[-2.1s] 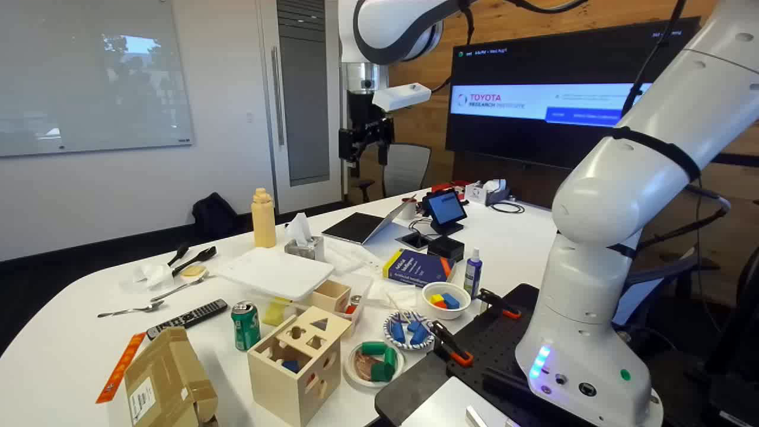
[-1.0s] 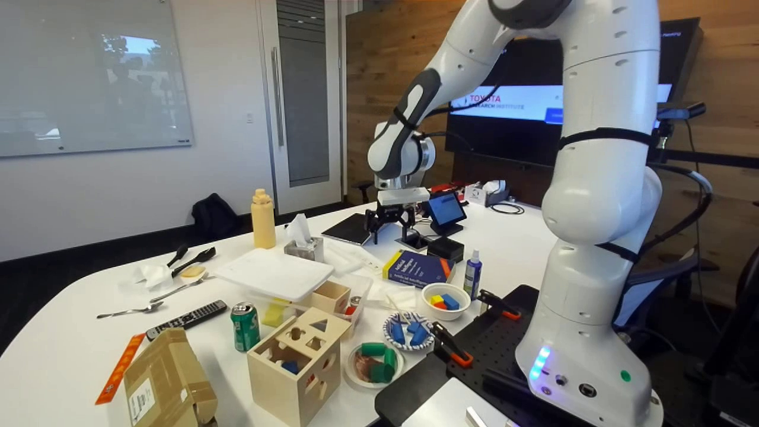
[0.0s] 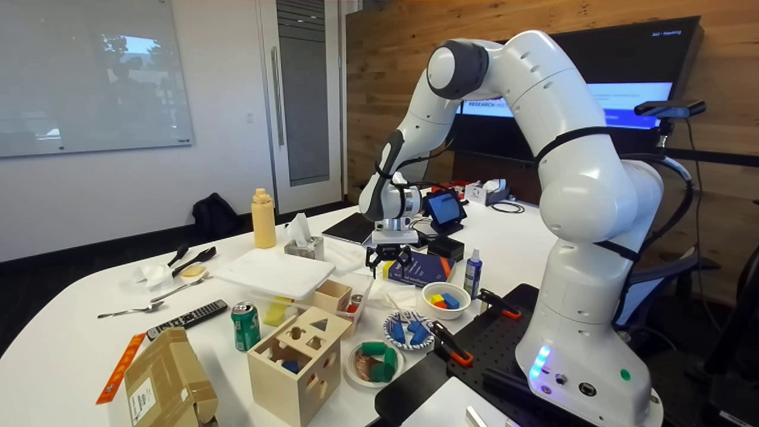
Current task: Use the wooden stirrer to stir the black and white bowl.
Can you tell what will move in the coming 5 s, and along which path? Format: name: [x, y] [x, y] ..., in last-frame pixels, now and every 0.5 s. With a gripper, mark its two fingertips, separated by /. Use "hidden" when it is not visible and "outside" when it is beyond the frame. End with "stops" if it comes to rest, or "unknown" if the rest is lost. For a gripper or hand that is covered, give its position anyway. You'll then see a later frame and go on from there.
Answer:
wooden stirrer: [395, 306] [395, 306] [395, 306] [395, 306] [395, 306] [398, 306] [389, 287] [401, 288] [412, 301] [412, 307] [407, 311]
gripper: [401, 276]/[376, 278] [409, 282]/[383, 281] [415, 295]/[389, 295] [414, 303]/[388, 304] [406, 309]/[395, 310] [399, 308]/[397, 308] [388, 289]/[386, 289] [403, 283]/[401, 284] [414, 294]/[413, 294] [414, 294]/[412, 295] [406, 296]/[405, 296]

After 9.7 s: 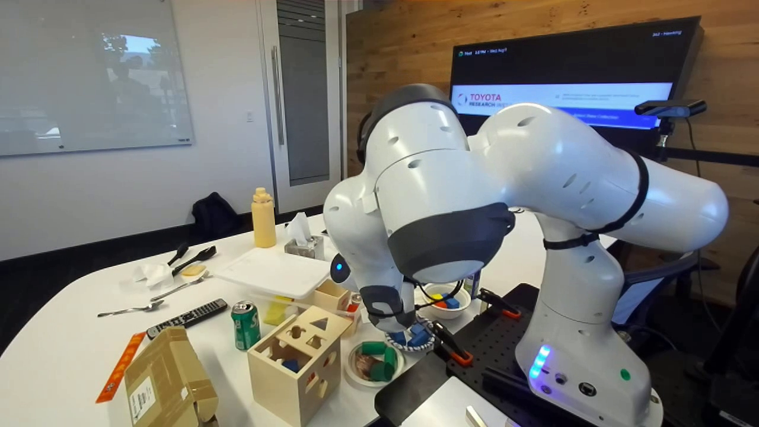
wooden stirrer: [409, 316] hidden hidden hidden hidden hidden hidden hidden [407, 314] [398, 314] [390, 313]
gripper: [407, 289]/[405, 290] [404, 297]/[403, 298] [399, 299]/[397, 300] [401, 292]/[399, 293] [410, 289]/[408, 290] [407, 294]/[405, 294] [400, 295]/[399, 295] [403, 292]/[402, 292] [405, 290]/[403, 291] [396, 283]/[394, 284] [382, 292]/[381, 293]

